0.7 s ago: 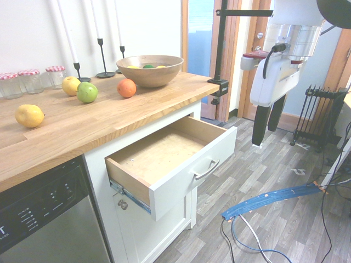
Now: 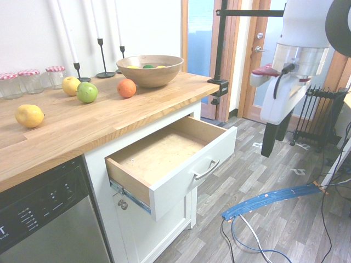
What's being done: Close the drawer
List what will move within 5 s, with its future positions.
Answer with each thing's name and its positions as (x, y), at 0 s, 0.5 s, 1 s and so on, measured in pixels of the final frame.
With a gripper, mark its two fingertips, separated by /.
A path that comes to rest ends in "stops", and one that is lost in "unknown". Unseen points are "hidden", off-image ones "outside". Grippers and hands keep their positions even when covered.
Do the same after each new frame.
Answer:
white wooden drawer: (170, 162) (170, 162) (170, 162) (170, 162) (170, 162) (170, 162) (170, 162) (169, 161) (167, 161) (163, 158) (157, 156)
gripper: (277, 135)/(266, 148) (284, 154)/(274, 168) (266, 167)/(256, 180) (248, 178)/(238, 191) (242, 180)/(232, 194) (238, 181)/(232, 189) (233, 183)/(230, 186) (219, 181)/(218, 181) (210, 176)/(210, 176) (202, 170)/(202, 170) (193, 162)/(193, 162)

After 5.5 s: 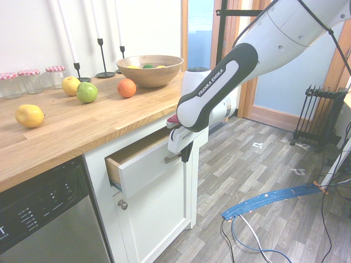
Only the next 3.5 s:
white wooden drawer: (152, 153) (148, 151) (146, 150) stops
gripper: (185, 158)/(185, 158) (178, 155)/(178, 155) (174, 154)/(174, 154) (174, 154)/(174, 154) (179, 155)/(179, 155) (209, 153)/(209, 153) (246, 151)/(246, 151) (258, 149)/(258, 149)

